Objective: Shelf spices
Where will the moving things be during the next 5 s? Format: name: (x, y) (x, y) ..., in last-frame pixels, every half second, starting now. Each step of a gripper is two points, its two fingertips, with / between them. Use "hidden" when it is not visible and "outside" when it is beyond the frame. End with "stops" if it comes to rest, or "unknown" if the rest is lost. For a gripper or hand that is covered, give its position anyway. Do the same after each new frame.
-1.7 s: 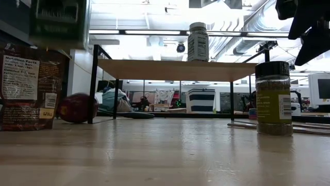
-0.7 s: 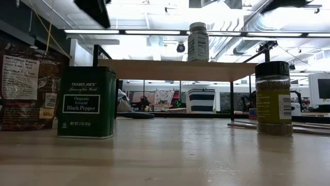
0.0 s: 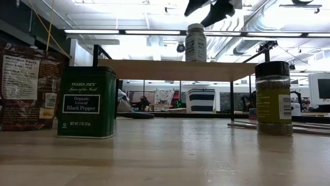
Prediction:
white-capped spice jar: (196, 44) (192, 49) (189, 52) (189, 52) (190, 44) (193, 25) hidden hidden hidden hidden hidden
robot's right gripper: (185, 19)/(198, 31) (185, 29)/(200, 39) (201, 32)/(194, 36) (199, 43)/(187, 47) (198, 58)/(186, 61) (202, 38)/(197, 42) outside outside outside outside outside

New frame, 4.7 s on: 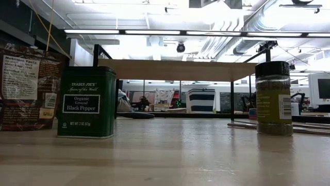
white-capped spice jar: hidden hidden hidden hidden hidden hidden hidden hidden (204, 41) (189, 59) (190, 86)
black-capped thyme jar: (274, 99) (274, 99) (274, 99) (274, 99) (274, 99) (274, 99) (274, 99) (276, 102) (282, 111) (286, 115) (288, 116)
robot's right gripper: outside outside outside outside outside outside outside outside (223, 31)/(218, 50) (164, 56)/(168, 67) (160, 75)/(168, 86)

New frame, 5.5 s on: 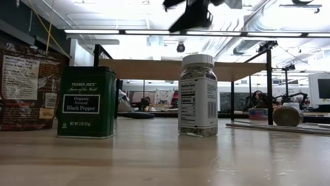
white-capped spice jar: (198, 96) (198, 96) (198, 96) (167, 94) (137, 94) (131, 94) stops
wooden shelf with black legs: (181, 78) (181, 78) (181, 78) (181, 78) (181, 78) (177, 78) (171, 78) (165, 78) stops
robot's left gripper: outside outside (62, 15)/(62, 15) (62, 15)/(62, 15) (61, 15)/(61, 15) (68, 15)/(68, 15) (73, 18)/(73, 18) (73, 18)/(73, 18) (73, 19)/(73, 19) (70, 20)/(70, 20) (67, 19)/(67, 19)
robot's right gripper: (163, 7)/(168, 32) (225, 17)/(225, 24) (233, 70)/(233, 70) (195, 87)/(195, 87) (180, 60)/(180, 60) (304, 69)/(304, 69) (277, 80)/(277, 80) (268, 74)/(268, 74) (295, 90)/(307, 92) (284, 93)/(315, 97) (280, 113)/(313, 116)

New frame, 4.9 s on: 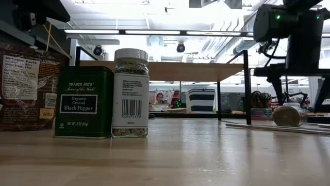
black-capped thyme jar: (289, 116) (293, 108) (278, 69) (253, 28) (255, 49) (260, 63) (285, 80) (290, 84) (290, 84) (297, 85) (315, 87)
wooden shelf with black legs: (163, 79) (163, 79) (157, 78) (148, 78) stops
robot's left gripper: (67, 19)/(67, 19) (67, 19)/(67, 19) (72, 11)/(72, 11) outside outside outside outside outside outside outside outside
robot's right gripper: (282, 110)/(315, 114) (281, 122)/(307, 126) (251, 61)/(260, 67) outside/(259, 6) (246, 27)/(249, 41) (225, 54)/(234, 64) outside/(242, 19) outside outside outside (261, 42)/(261, 42)

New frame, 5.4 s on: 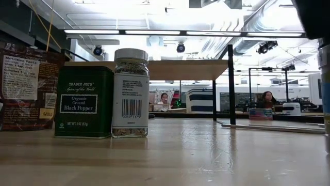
robot's right gripper: (327, 38)/(327, 38) outside outside outside outside outside outside outside (318, 30)/(318, 30) outside outside

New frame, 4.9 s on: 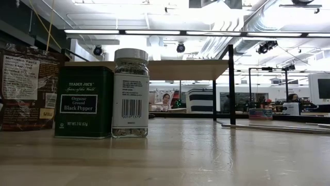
green black pepper tin: (84, 102) (84, 102) (84, 102) (84, 102) (84, 102) (84, 102) (69, 102) (51, 101) (47, 101) stops
white-capped spice jar: (131, 94) (131, 94) (131, 94) (131, 94) (131, 94) (131, 94) (118, 93) (101, 93) (98, 92) stops
robot's left gripper: outside outside outside outside outside outside outside (61, 23)/(61, 23) (66, 46)/(66, 46) (61, 60)/(61, 60) (66, 62)/(66, 62)
robot's right gripper: outside (265, 7)/(265, 7) (173, 78)/(173, 78) (162, 84)/(162, 84) (151, 80)/(151, 80) (157, 84)/(157, 84) (122, 94)/(122, 94) (134, 60)/(134, 60) (141, 4)/(141, 4) outside outside

